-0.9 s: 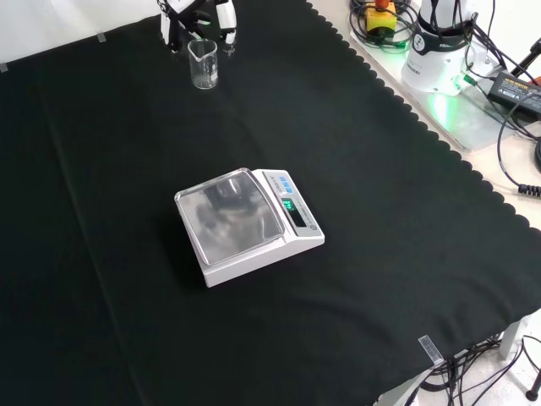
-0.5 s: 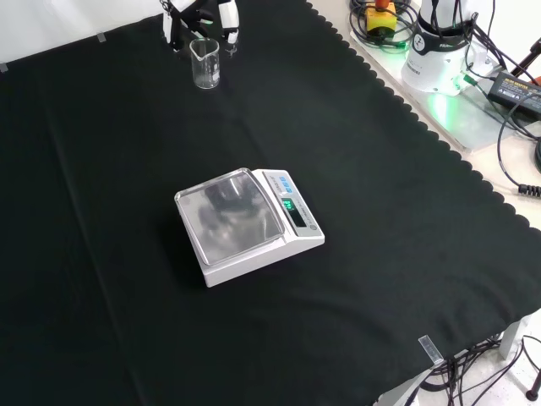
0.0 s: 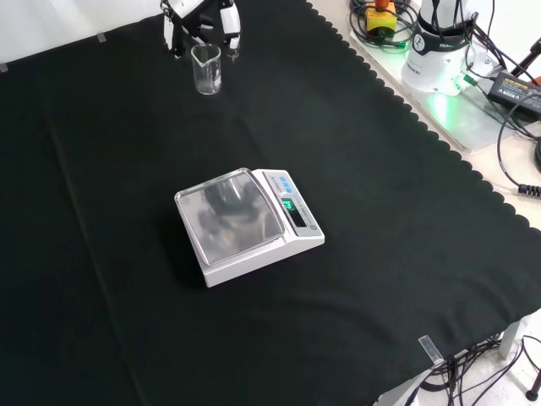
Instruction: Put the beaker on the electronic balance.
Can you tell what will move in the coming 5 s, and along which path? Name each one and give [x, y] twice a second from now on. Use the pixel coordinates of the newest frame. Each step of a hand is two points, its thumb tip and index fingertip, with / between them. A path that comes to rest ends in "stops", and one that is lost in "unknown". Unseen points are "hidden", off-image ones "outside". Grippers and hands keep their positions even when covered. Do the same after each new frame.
clear glass beaker: [207, 69] [197, 93] [189, 132] [193, 172] [211, 188] [223, 188] [234, 189] [232, 195] [226, 208] stops
white and black robot hand: [232, 56]/[183, 61] [223, 78]/[172, 84] [216, 113]/[164, 124] [217, 155]/[167, 168] [233, 171]/[185, 188] [244, 172]/[198, 189] [255, 173]/[211, 189] [252, 179]/[209, 196] [247, 199]/[205, 216] [255, 196]/[199, 213] [257, 184]/[189, 201]

